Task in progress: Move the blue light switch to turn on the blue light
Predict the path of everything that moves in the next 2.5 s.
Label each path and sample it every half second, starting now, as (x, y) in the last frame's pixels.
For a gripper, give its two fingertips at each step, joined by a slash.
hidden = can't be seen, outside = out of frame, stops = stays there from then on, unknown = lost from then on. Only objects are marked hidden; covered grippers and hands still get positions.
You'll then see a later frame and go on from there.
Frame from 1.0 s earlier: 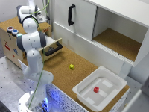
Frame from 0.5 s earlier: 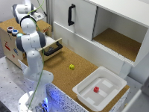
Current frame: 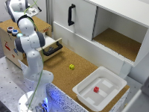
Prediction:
gripper: (27, 19)/(20, 22) (19, 21)/(12, 24) (18, 24)/(13, 26) (16, 25)/(16, 26) (15, 27)/(15, 27) (15, 21)/(15, 21)

